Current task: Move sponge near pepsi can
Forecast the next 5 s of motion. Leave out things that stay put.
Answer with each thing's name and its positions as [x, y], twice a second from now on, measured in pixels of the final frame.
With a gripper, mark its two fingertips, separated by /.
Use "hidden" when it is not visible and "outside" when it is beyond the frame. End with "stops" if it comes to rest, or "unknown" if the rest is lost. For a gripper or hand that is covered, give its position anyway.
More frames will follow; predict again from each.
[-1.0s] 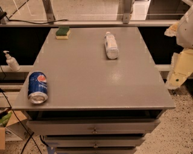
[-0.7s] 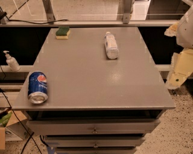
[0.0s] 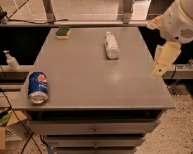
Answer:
robot gripper: [153, 77]/[148, 26] [135, 66]/[129, 20] [124, 59]/[119, 15] [112, 56]/[113, 14] [96, 49]/[103, 14] [85, 44]/[96, 15] [80, 42]/[93, 16] [75, 41]/[89, 18] [68, 42]/[82, 22] [61, 40]/[75, 21] [55, 39]/[69, 22]

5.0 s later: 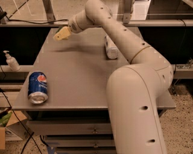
green and yellow sponge: [63, 33] [63, 33] [63, 33] [62, 32] [61, 30] [59, 29] [57, 30] [54, 33] [52, 36] [52, 41] [53, 45]
robot gripper: [55, 39]/[69, 22] [53, 40]/[67, 24] [53, 40]/[65, 25] [54, 40]/[64, 26] [55, 38]/[63, 25] [57, 36]/[63, 24] [57, 37]/[62, 26] [57, 40]/[60, 28] [58, 42]/[59, 31] [58, 47]/[59, 35] [59, 52]/[59, 39]

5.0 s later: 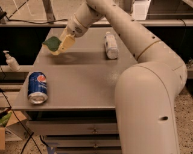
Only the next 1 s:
green and yellow sponge: [53, 45] [51, 55] [51, 62]
robot gripper: [59, 52]/[59, 39] [60, 60]/[58, 47] [61, 67]/[58, 54]

